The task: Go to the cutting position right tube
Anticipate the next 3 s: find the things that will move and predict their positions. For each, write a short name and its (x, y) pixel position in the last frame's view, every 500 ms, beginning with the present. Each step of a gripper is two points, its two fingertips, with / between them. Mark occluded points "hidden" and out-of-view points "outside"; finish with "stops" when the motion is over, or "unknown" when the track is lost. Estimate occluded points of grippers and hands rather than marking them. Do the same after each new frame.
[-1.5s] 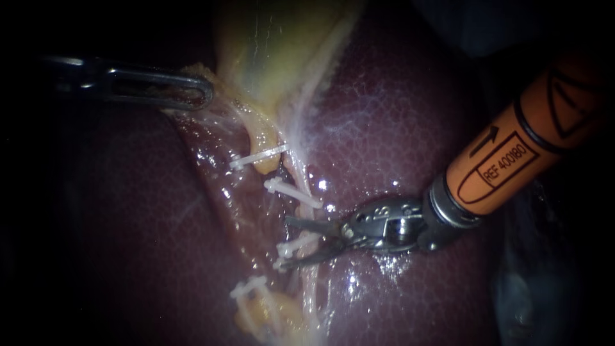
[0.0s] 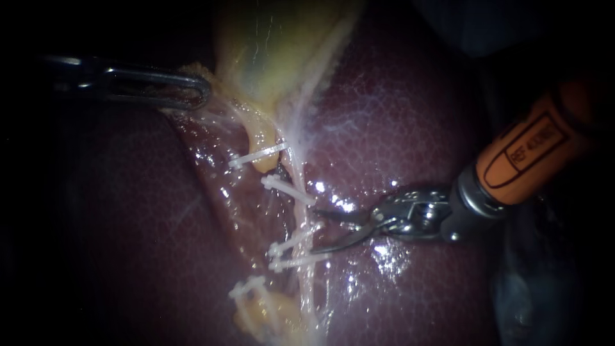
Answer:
pale pink tube with white clips: (303, 221) (293, 221) (285, 220) (282, 219) (285, 218) (288, 218) (290, 217)
right gripper: (313, 211)/(309, 253) (281, 213)/(283, 247) (255, 212)/(258, 241) (240, 207)/(241, 234) (234, 203)/(246, 236) (229, 200)/(251, 238) (224, 197)/(255, 239)

